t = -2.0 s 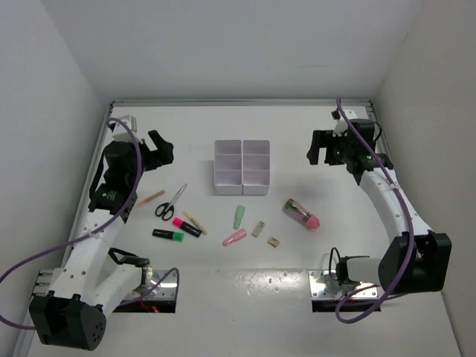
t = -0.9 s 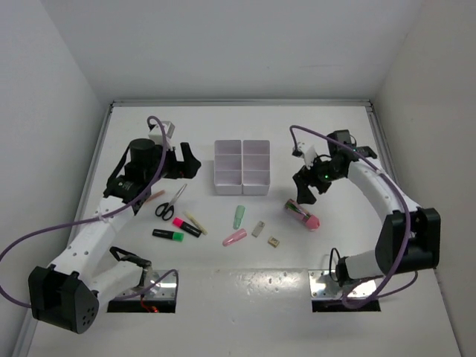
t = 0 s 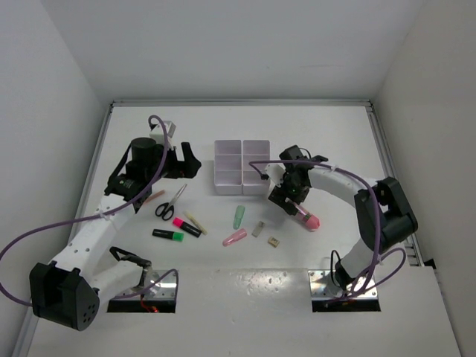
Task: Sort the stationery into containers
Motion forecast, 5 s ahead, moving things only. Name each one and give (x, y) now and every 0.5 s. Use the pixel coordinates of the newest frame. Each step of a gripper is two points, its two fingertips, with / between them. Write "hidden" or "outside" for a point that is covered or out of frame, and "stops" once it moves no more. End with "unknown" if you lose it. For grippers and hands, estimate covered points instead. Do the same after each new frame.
clear tube of pens with pink cap: (302, 213) (302, 213) (305, 216) (271, 156) (258, 147) (252, 144) stops
robot's left gripper: (176, 161)/(199, 162) (176, 161)/(199, 163) (176, 161)/(199, 163) (176, 161)/(199, 163) (176, 160)/(199, 163) (176, 160)/(199, 162) (176, 160)/(199, 162) (177, 160)/(200, 162) (177, 160)/(200, 162) (179, 161)/(199, 162) (181, 177)/(196, 176)
robot's right gripper: (289, 212)/(299, 194) (288, 215)/(296, 200) (290, 215)/(296, 205) (253, 147)/(258, 134) (242, 143)/(249, 132) (236, 133)/(242, 120) (239, 133)/(245, 121) (242, 142)/(247, 130) (243, 144)/(249, 131) (246, 145)/(254, 129) (253, 141)/(264, 118)

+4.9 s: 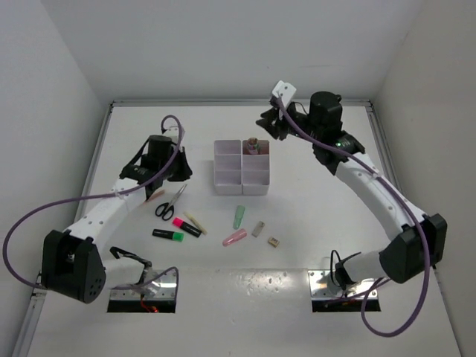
black-handled scissors: (170, 204) (170, 204) (170, 204) (170, 204) (170, 204) (170, 204) (170, 201) (174, 196) (191, 175) (208, 163) (223, 157)
robot's left gripper: (190, 171)/(191, 171) (191, 188)/(193, 188) (153, 206)/(169, 196) (149, 207)/(155, 203) (151, 205)/(157, 202) (153, 210)/(159, 208) (156, 212)/(161, 211) (162, 210)/(162, 210) (183, 180)/(183, 180) (192, 164)/(193, 164) (190, 151)/(190, 151)
robot's right gripper: (256, 122)/(260, 116) (259, 180)/(262, 165) (259, 187)/(259, 181) (261, 190)/(261, 183) (261, 190)/(261, 183) (262, 188)/(262, 182) (264, 187)/(264, 181) (265, 186)/(265, 180) (267, 186)/(268, 176) stops

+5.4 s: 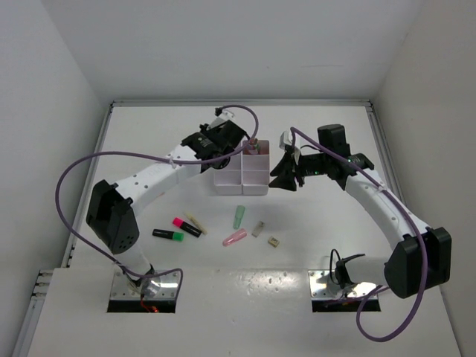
black-handled scissors: (234, 153) (238, 150) (233, 136) (229, 119) (233, 125) (234, 131) (233, 135) (233, 136) (234, 139) stops
robot's left gripper: (192, 147)/(192, 147) (194, 137)/(194, 138) (200, 133)/(200, 133) (212, 127)/(213, 127) (218, 135)/(219, 135) (220, 141)/(220, 141) (219, 144)/(219, 144) stops
robot's right gripper: (269, 184)/(269, 175) (270, 183)/(271, 174) (272, 181)/(273, 173) (274, 180)/(276, 172) (275, 180)/(277, 172) (277, 179)/(278, 171) stops

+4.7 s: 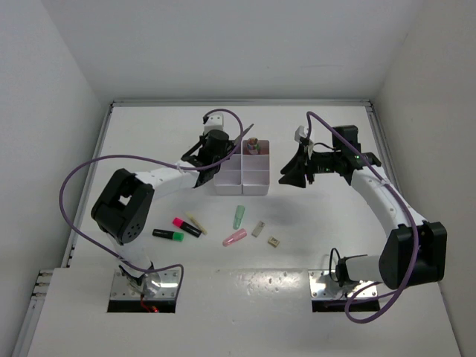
robot's left gripper: (217, 145)/(221, 145) (219, 146)/(221, 146) (218, 146)/(224, 146) (223, 143)/(231, 143) (222, 137)/(222, 137) (154, 168)/(178, 159) (150, 171)/(164, 167) (145, 170)/(164, 164) stops
robot's right gripper: (279, 180)/(280, 173) (280, 179)/(281, 172) (280, 179)/(282, 172) (280, 180)/(281, 173) (280, 181)/(282, 168) (290, 229)/(282, 205) (266, 225)/(263, 220) (263, 228)/(256, 222) (261, 227)/(259, 224) (254, 168)/(254, 164) (260, 163)/(261, 157)

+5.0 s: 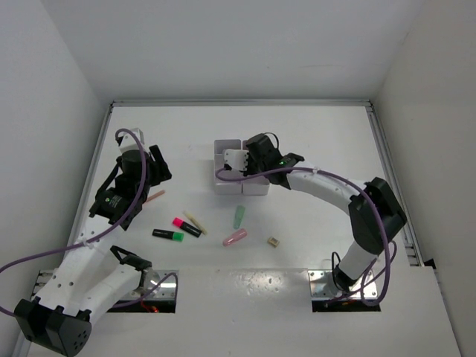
small tan eraser: (273, 242) (273, 242) (273, 242) (273, 242) hidden hidden hidden hidden hidden hidden (264, 167)
robot's left gripper: (146, 169)/(164, 163) (147, 169)/(164, 163) (152, 168)/(161, 165) (152, 168)/(161, 165) (152, 168)/(161, 165) (153, 168)/(162, 165) (153, 168)/(162, 165) (153, 168)/(163, 165) (154, 168)/(163, 165) (194, 174)/(194, 174) (229, 212)/(244, 215)
robot's right gripper: (260, 162)/(261, 157) (258, 170)/(258, 169) (285, 243)/(268, 223) (279, 249)/(270, 241) (276, 248)/(265, 236) (274, 245)/(269, 240) (252, 187)/(251, 180) (257, 169)/(258, 162) (257, 168)/(260, 156) (258, 157)/(259, 156) (268, 150)/(274, 145)

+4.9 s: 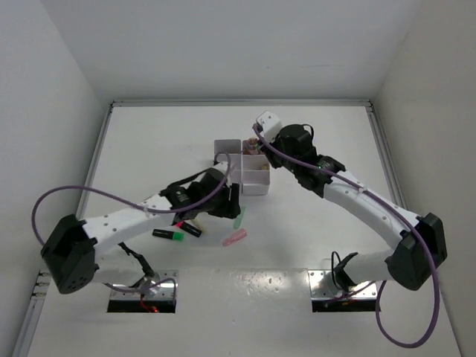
translucent green correction tape: (239, 217) (239, 217) (239, 217) hidden hidden (226, 156) hidden hidden hidden hidden hidden
robot's left gripper: (225, 207)/(240, 210) (233, 212)/(247, 214) (239, 212)/(246, 214) (242, 198)/(248, 199) (215, 155)/(222, 153) (228, 150)/(234, 151) (223, 157)/(226, 161) (228, 157)/(231, 162) (229, 153)/(232, 158) (226, 150)/(231, 156) (227, 150)/(231, 156)
robot's right gripper: (266, 149)/(270, 146) (275, 146)/(284, 141) (275, 147)/(285, 141) (272, 148)/(287, 139) (279, 146)/(282, 144) stops

